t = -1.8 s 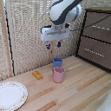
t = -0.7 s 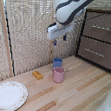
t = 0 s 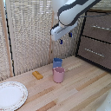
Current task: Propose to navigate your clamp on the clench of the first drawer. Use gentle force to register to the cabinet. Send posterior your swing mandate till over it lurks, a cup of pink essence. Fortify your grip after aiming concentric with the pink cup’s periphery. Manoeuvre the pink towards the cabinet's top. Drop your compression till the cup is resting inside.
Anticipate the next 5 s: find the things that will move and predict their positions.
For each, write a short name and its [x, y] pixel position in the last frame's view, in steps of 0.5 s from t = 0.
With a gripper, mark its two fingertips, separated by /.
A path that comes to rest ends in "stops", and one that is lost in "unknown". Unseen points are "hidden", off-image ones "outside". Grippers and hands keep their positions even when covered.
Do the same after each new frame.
gripper: [70, 37]/[62, 43] [74, 36]/[66, 43] [77, 33]/[70, 42] [81, 31]/[74, 40] [80, 27]/[75, 37] [83, 25]/[78, 36] [89, 23]/[85, 34] [95, 23]/[91, 33] [103, 25]/[98, 35] [105, 26]/[99, 35] [103, 28]/[101, 32]

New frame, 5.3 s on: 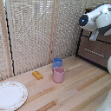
brown fabric drawer: [99, 26] [97, 27] [95, 30] [93, 32] stops
gripper: [103, 28]/[102, 29] [99, 29]/[98, 30] [91, 31]/[91, 33] [87, 34]/[86, 36] [86, 33]/[84, 40] [83, 31]/[78, 41] [81, 36]/[75, 46] [80, 43]/[73, 51] [77, 50]/[70, 56] [73, 54]/[65, 59] [70, 58]/[63, 64]

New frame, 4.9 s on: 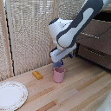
pink cup: [59, 75] [59, 75] [58, 74] [58, 74] [58, 74] [58, 72] [58, 65] [60, 56] [63, 46] [66, 36] [68, 26]
gripper: [71, 57]/[63, 63] [69, 65]/[61, 70] [66, 69]/[58, 73] [65, 69]/[58, 74] [64, 71]/[60, 73] [62, 69]/[61, 70] [63, 63]/[63, 63] [65, 55]/[64, 55] [69, 45]/[68, 45] [72, 35]/[72, 35] [74, 25]/[74, 25]

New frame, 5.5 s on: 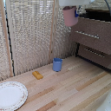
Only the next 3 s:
pink cup: [70, 16] [79, 11] [88, 5] [96, 1] [99, 1] hidden hidden
gripper: [76, 17]/[75, 17] [86, 2]/[85, 2] outside outside outside [109, 3]/[108, 3] [109, 8]/[107, 8]

